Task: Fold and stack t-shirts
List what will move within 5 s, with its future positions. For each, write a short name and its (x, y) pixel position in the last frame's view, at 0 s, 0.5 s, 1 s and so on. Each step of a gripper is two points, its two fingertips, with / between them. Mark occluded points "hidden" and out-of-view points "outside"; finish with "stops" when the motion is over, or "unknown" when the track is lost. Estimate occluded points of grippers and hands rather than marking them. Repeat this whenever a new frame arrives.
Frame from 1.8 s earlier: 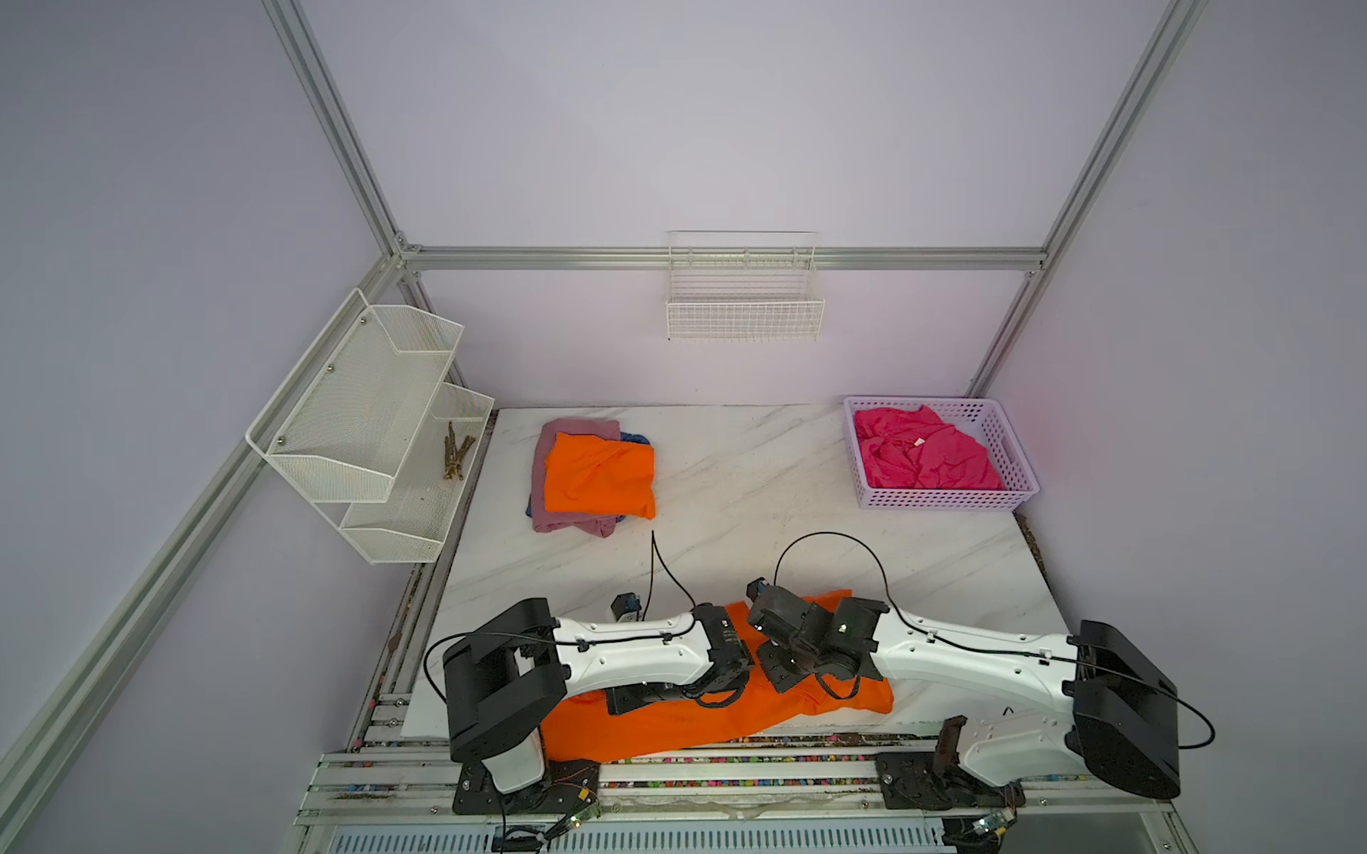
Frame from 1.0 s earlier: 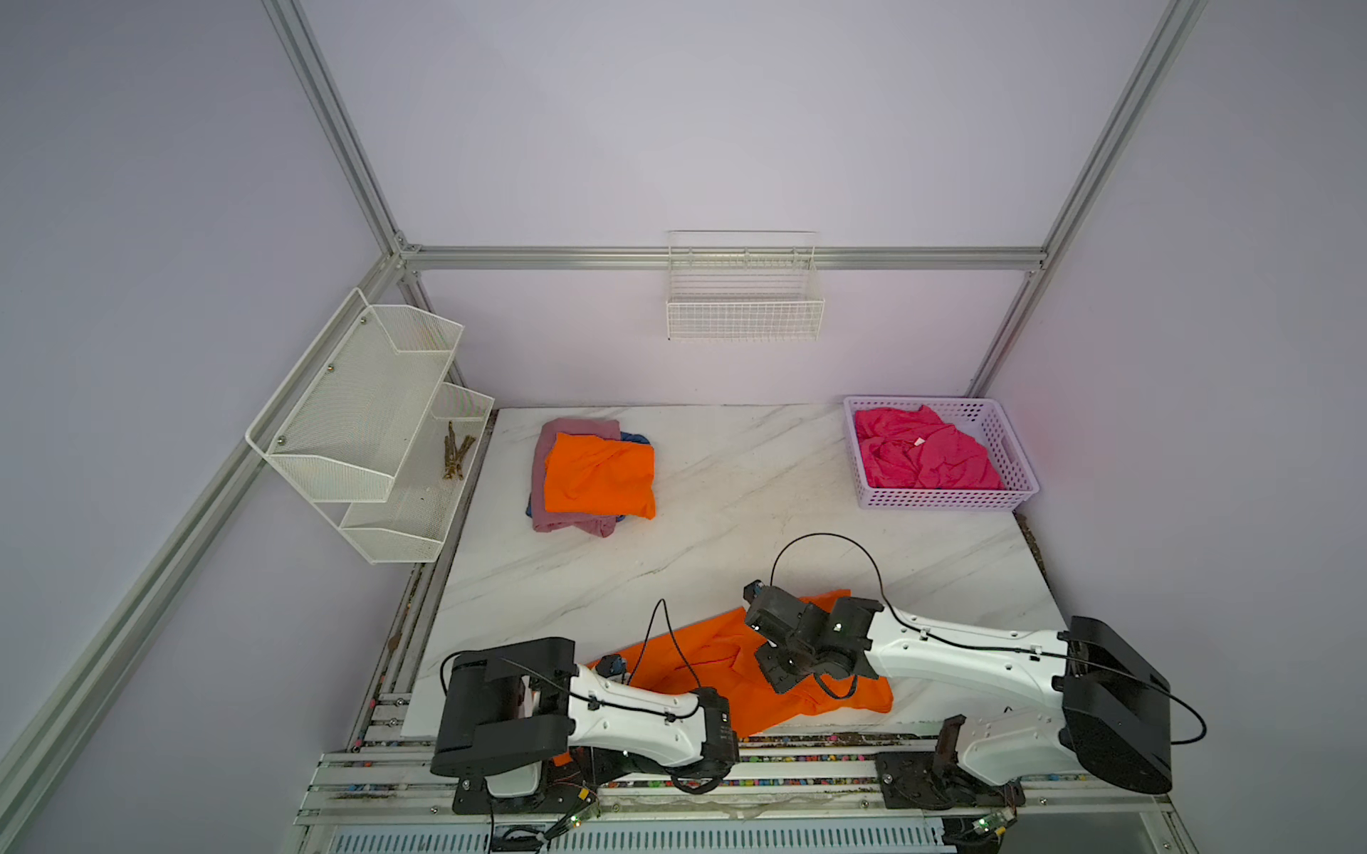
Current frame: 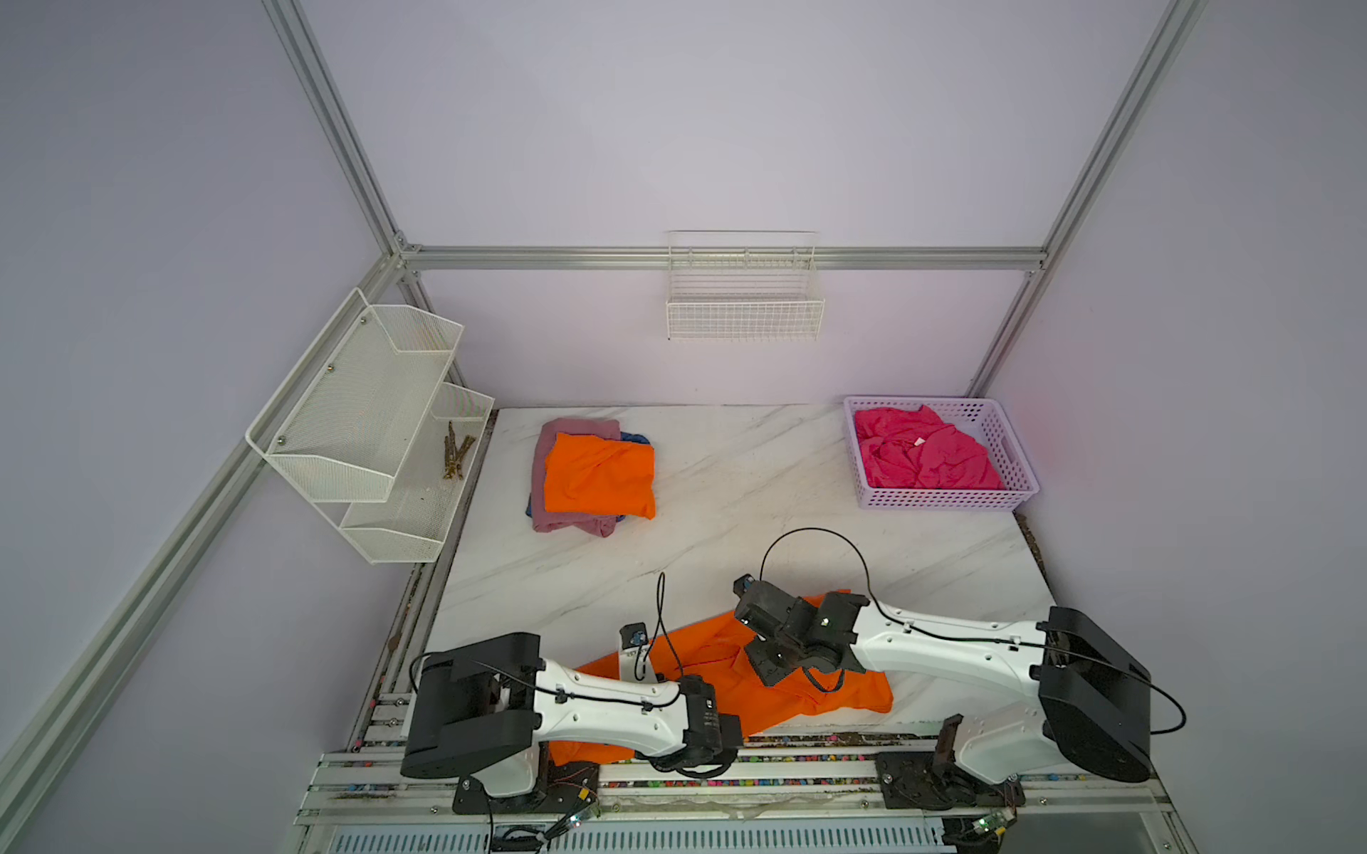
long orange t-shirt: (715, 685) (714, 685) (712, 684) (714, 656) (720, 612) (729, 590) (726, 591) (730, 585) (752, 591) (776, 590) (780, 592)
robot's left gripper: (594, 691)/(627, 683) (582, 688)/(616, 681) (612, 688)/(621, 687) (621, 672)/(621, 672) (641, 623)/(641, 623) (652, 595)/(652, 596) (648, 608)/(649, 608) (673, 618)/(673, 618) (720, 632)/(721, 632) (768, 639)/(768, 639) (778, 654)/(778, 654)
robot's right gripper: (761, 653)/(762, 653) (762, 651)/(762, 651) (763, 659)/(764, 658) (762, 636)/(762, 636) (774, 565)/(775, 565) (779, 548)/(780, 548) (777, 544)/(778, 544) (763, 500)/(763, 500) (753, 499)/(754, 499) (742, 497)/(742, 497) (737, 497)/(737, 497)

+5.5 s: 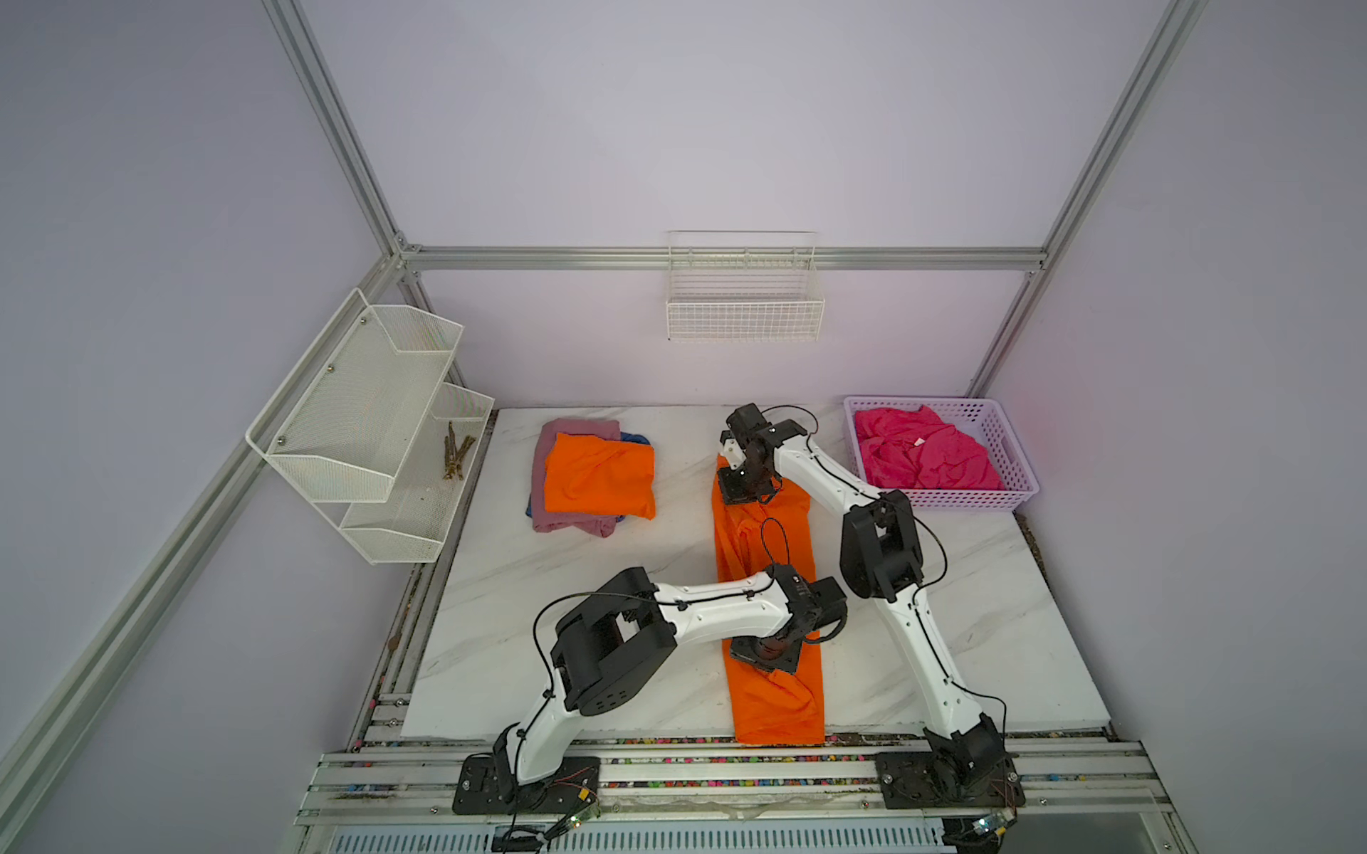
robot's left gripper: (757, 661)/(757, 661) (757, 641)/(762, 643) (719, 651)/(725, 654) (739, 637)/(743, 640) (744, 651)/(749, 655) (703, 678)/(711, 683) (704, 689)/(713, 695) (721, 689)/(736, 699) (714, 706)/(731, 714) (711, 710)/(734, 720) (725, 708)/(747, 718)
robot's right gripper: (724, 502)/(725, 502) (727, 496)/(731, 495) (771, 535)/(780, 534) (785, 610)/(795, 611) (802, 628)/(813, 630) (818, 660)/(831, 663) (819, 700)/(832, 704) (808, 716)/(821, 719) (803, 721)/(815, 725) stops

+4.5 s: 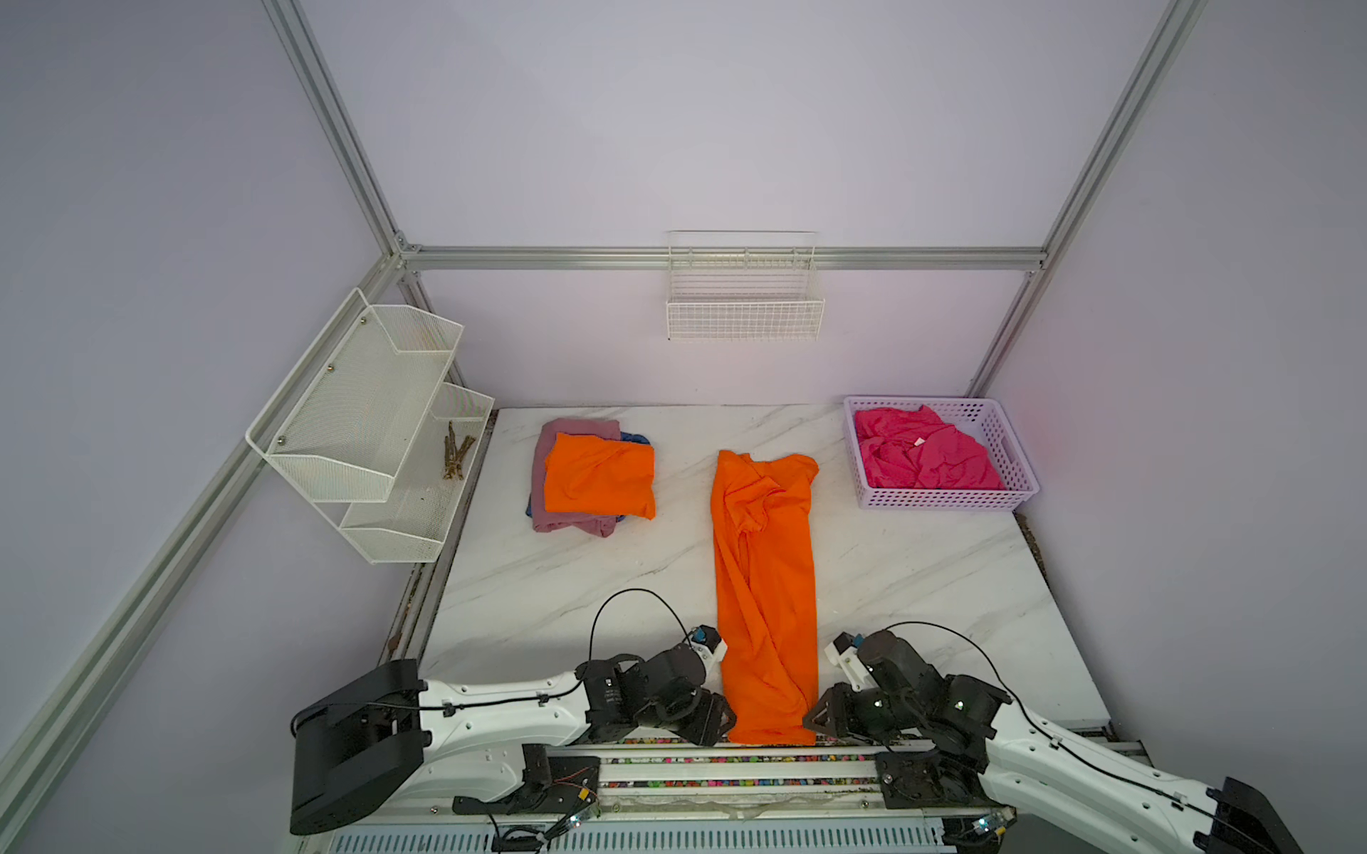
long orange t-shirt: (767, 596) (767, 596) (765, 596) (767, 596) (769, 597) (771, 598) (771, 598) (771, 597) (769, 582) (767, 567) (767, 548)
robot's left gripper: (711, 710)/(734, 720) (725, 708)/(747, 718) (725, 712)/(741, 718) (730, 710)/(736, 713) (721, 716)/(737, 722) (733, 714)/(752, 721) (741, 718)/(750, 722) (743, 716)/(744, 716) (736, 668)/(737, 668) (728, 646)/(729, 647) (725, 608)/(725, 608)
robot's right gripper: (805, 726)/(816, 729) (804, 726)/(815, 730) (802, 729)/(802, 729) (810, 729)/(811, 730) (812, 731)/(813, 732) (812, 732)/(813, 732) (816, 735)/(817, 735) (815, 726)/(816, 726) (812, 687)/(813, 687) (808, 661)/(810, 661) (808, 621)/(809, 621)

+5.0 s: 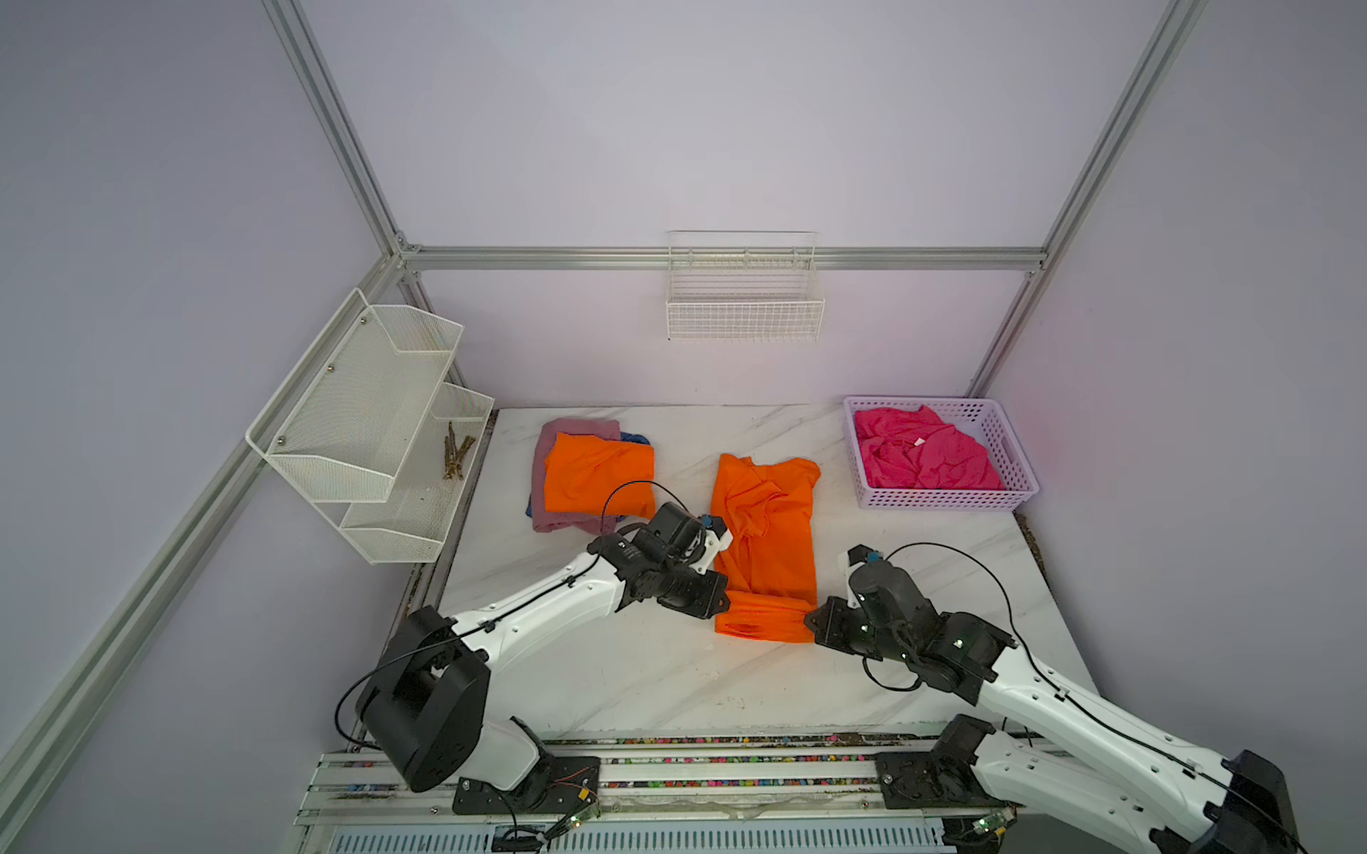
robot's left gripper: (726, 606)/(726, 606) (729, 576)/(729, 576) (729, 559)/(729, 559) (717, 554)/(726, 555) (716, 552)/(726, 552) (732, 550)/(741, 552) (730, 556)/(739, 558) (739, 553)/(745, 555) (740, 556)/(745, 558) (746, 562)/(753, 565) (759, 559)/(767, 563)
robot's right gripper: (808, 619)/(809, 619) (810, 598)/(811, 599) (806, 576)/(807, 577) (805, 567)/(821, 572) (801, 567)/(823, 574) (806, 564)/(829, 570) (809, 574)/(831, 578) (804, 578)/(809, 579) (803, 560)/(804, 560) (810, 542)/(811, 542) (820, 537)/(843, 538)

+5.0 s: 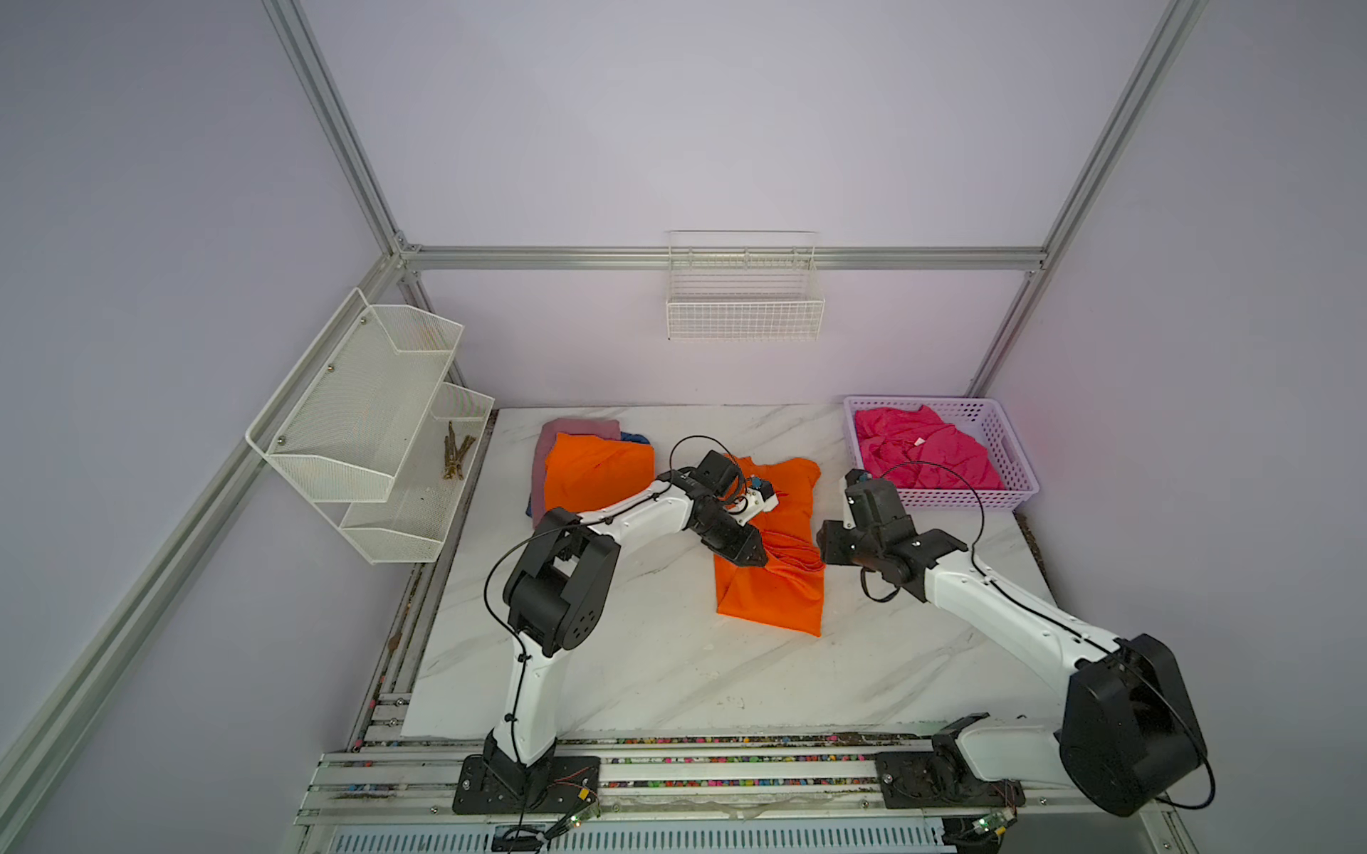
robot's left gripper: (759, 559)/(766, 563) (761, 561)/(769, 565) (761, 554)/(769, 558) (754, 541)/(763, 546) (742, 539)/(752, 545) (732, 550)/(742, 555) (728, 549)/(736, 553) (710, 549)/(719, 553) (702, 564)/(711, 567) (706, 575)/(716, 580) (701, 586)/(711, 590)
robot's right gripper: (818, 537)/(840, 539) (820, 566)/(838, 567) (814, 586)/(832, 588) (807, 593)/(824, 595) (801, 581)/(817, 583) (793, 560)/(809, 562) (799, 561)/(800, 561) (799, 559)/(800, 559) (793, 559)/(806, 559) (804, 569)/(823, 571) (800, 597)/(818, 601)

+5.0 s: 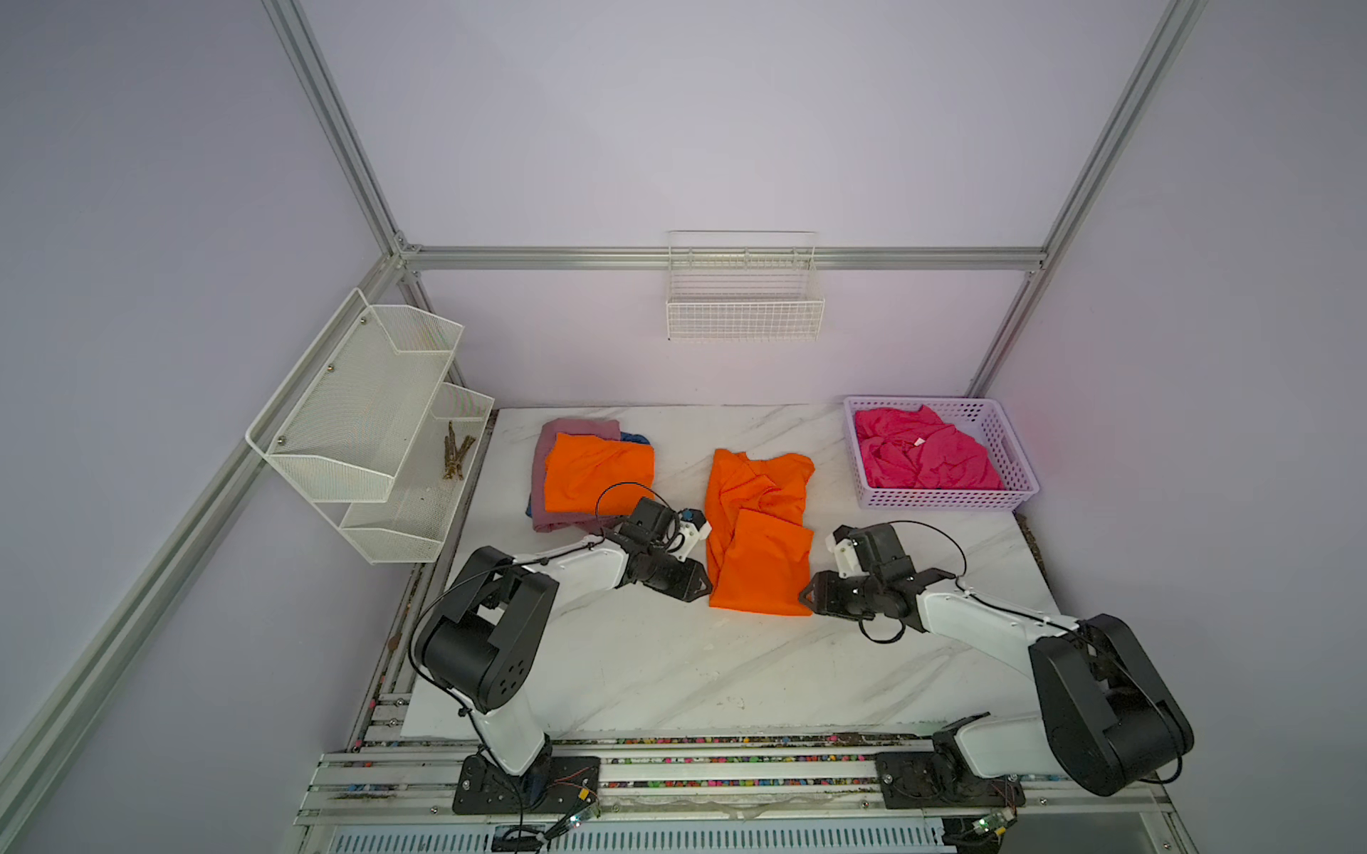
robot's left gripper: (701, 586)/(711, 590) (707, 588)/(717, 590) (711, 590)/(721, 592) (708, 597)/(719, 598) (709, 597)/(718, 598) (711, 600)/(721, 601) (717, 603)/(722, 603) (720, 600)/(721, 600) (728, 547)/(729, 547) (730, 523)/(730, 523) (723, 494)/(723, 494)
robot's right gripper: (800, 597)/(818, 601) (787, 595)/(802, 600) (779, 591)/(793, 595) (786, 596)/(789, 597) (790, 600)/(791, 600) (792, 603)/(793, 603) (792, 603)/(793, 603) (791, 588)/(792, 588) (795, 575)/(796, 575) (793, 548)/(794, 548) (796, 521)/(797, 522)

